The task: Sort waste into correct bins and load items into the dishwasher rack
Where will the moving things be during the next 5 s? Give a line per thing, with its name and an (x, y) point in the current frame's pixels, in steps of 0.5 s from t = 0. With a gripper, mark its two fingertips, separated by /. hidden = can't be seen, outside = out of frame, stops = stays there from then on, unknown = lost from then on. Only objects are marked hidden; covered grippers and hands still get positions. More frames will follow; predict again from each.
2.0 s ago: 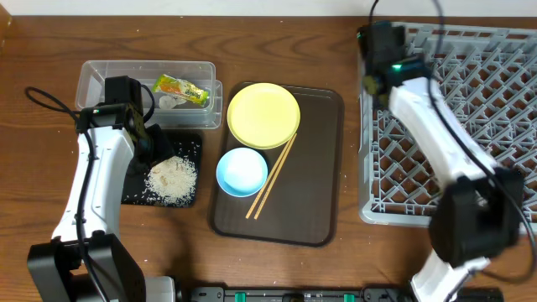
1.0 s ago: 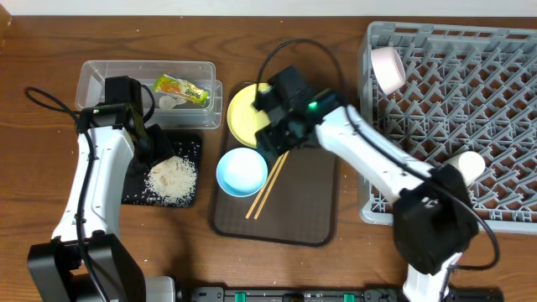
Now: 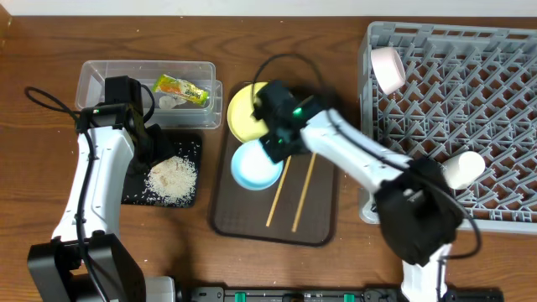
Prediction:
light blue bowl: (257, 164) (315, 91) (436, 15) (485, 44) (460, 50) (442, 56) (431, 64) stops
yellow plate: (263, 116) (263, 116) (263, 116) (263, 116) (263, 116) (263, 116) (263, 116) (263, 116) (263, 116) (261, 119) (322, 70)
wooden chopstick: (305, 187) (330, 191) stops
robot's right gripper: (278, 144)/(278, 144) (348, 75)/(348, 75) (478, 6)/(478, 6) (501, 35)/(501, 35) (476, 44)/(476, 44) (455, 73)/(459, 72) (415, 56)/(442, 55) (314, 73)/(336, 70) (290, 111)/(305, 111) (296, 116)/(296, 116) (362, 64)/(362, 64)

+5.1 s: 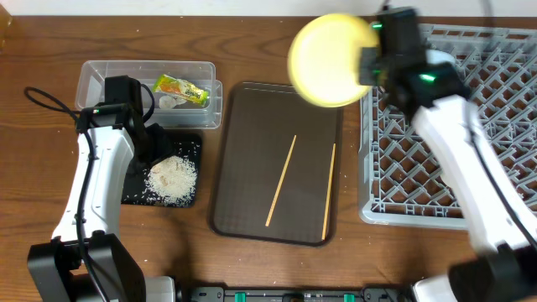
yellow plate: (334, 60) (395, 83) (456, 106) (439, 109) stops
robot's right gripper: (389, 56)/(389, 56) (508, 69)/(508, 69) (505, 84)/(505, 84) (454, 91)/(486, 89) (398, 73)/(432, 77) (305, 138)/(333, 135) (278, 163)/(309, 159) (281, 169)/(312, 168) (295, 188)/(323, 189) (303, 191)/(330, 194) (302, 193)/(323, 196)

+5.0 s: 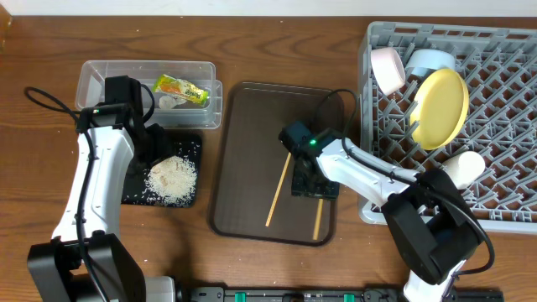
wooden chopstick: (322, 191) (316, 189) (349, 160) (383, 132) hidden hidden hidden hidden hidden hidden hidden
wooden chopstick: (281, 180) (281, 180) (281, 180) (281, 180) (281, 180) (281, 180) (283, 181) (285, 181) (319, 155) (376, 132) (381, 142)
robot's right gripper: (302, 193)/(323, 196) (314, 194)/(314, 194) (330, 147)/(330, 147) (388, 138)/(388, 138) (378, 131)/(396, 132) (316, 118)/(338, 114) (269, 170)/(291, 165) (284, 182)/(288, 182) (314, 147)/(314, 147) (384, 134)/(384, 134) (379, 137)/(392, 138)

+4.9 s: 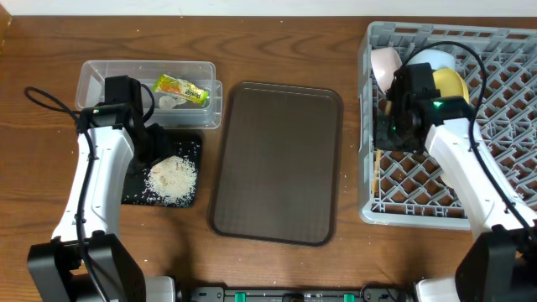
robot's left gripper: (143, 167)/(167, 153) (150, 165)/(180, 152) (170, 192)/(205, 186) (160, 198)/(201, 191) (152, 203)/(195, 197) stops
robot's right gripper: (382, 139)/(390, 139) (357, 124)/(379, 127) (364, 150)/(396, 153) (381, 189)/(427, 189) (390, 216)/(437, 215) (400, 204)/(450, 203) (397, 173)/(448, 169) (381, 175)/(428, 168) stops

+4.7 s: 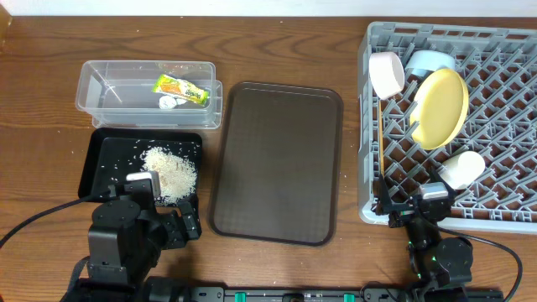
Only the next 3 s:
robot's left gripper: (152, 203)/(195, 197) (144, 206)/(187, 197) (147, 187)/(184, 178) (144, 175)/(184, 169) stops

